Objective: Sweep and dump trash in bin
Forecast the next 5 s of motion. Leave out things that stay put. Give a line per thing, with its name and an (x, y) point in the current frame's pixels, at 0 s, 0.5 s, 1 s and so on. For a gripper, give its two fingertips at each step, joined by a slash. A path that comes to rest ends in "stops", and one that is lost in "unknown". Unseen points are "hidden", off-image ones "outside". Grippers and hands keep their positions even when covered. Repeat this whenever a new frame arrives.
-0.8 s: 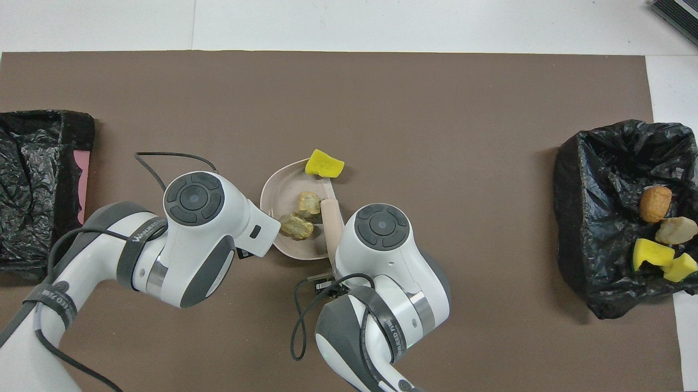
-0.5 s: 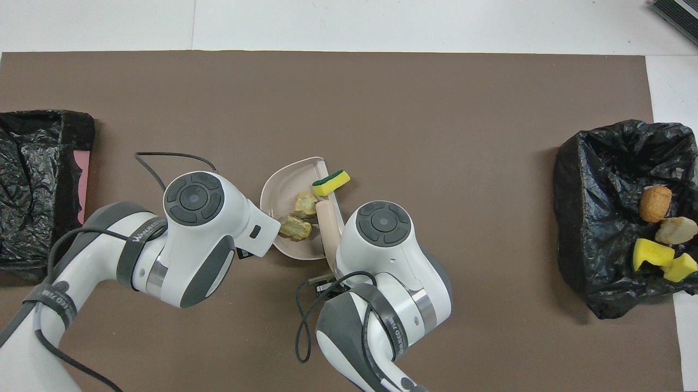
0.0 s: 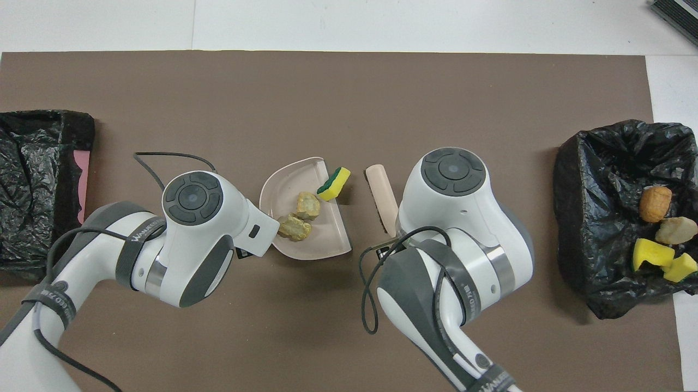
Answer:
beige dustpan: (293, 212) (293, 212) (291, 212) (280, 211) (179, 184) (99, 189) (21, 199) hidden hidden (11, 165) (113, 137)
beige hand brush: (393, 228) (399, 213) (348, 244) (367, 234) hidden hidden (308, 322) hidden (308, 324) stops
yellow and green sponge: (334, 183) (334, 183) (293, 193) (282, 182) (190, 151) hidden hidden (3, 156) (2, 158) hidden hidden
pale round bread piece: (308, 206) (308, 206) (293, 212) (280, 209) (183, 182) hidden hidden hidden (22, 170) (22, 170) hidden
ridged pastry piece: (293, 228) (293, 228) (295, 234) (281, 234) (182, 210) hidden hidden hidden (11, 216) (11, 216) hidden
robot's left gripper: (247, 232)/(244, 220) (247, 232)/(243, 220) (246, 232)/(243, 219) (232, 225)/(230, 212) (137, 193)/(136, 179) outside outside outside outside outside (52, 168)/(39, 156)
robot's right gripper: (411, 260)/(400, 264) (421, 231)/(411, 236) (365, 265)/(355, 271) (385, 255)/(376, 260) (378, 276)/(366, 279) (323, 344)/(311, 345) (318, 351)/(300, 351) (338, 307)/(294, 307) (417, 242)/(370, 249) (504, 190)/(455, 192) (570, 166)/(520, 168)

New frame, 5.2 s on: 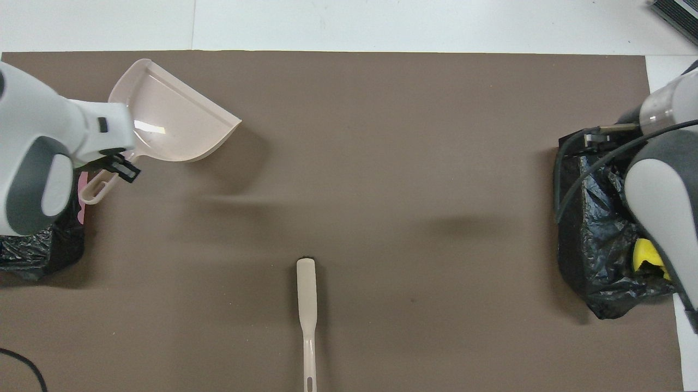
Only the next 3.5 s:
beige dustpan: (164, 123) (261, 135) (292, 144) (298, 149) stops
robot's left gripper: (132, 169)/(119, 160) (254, 177)/(240, 175) (296, 177)/(282, 177) (303, 183)/(287, 184) (286, 173)/(242, 172) (154, 173)/(100, 167) (40, 188)/outside (37, 174)/outside
robot's right gripper: (618, 151)/(565, 152) (678, 172)/(618, 170) (677, 188)/(618, 185) (685, 191)/(624, 188) stops

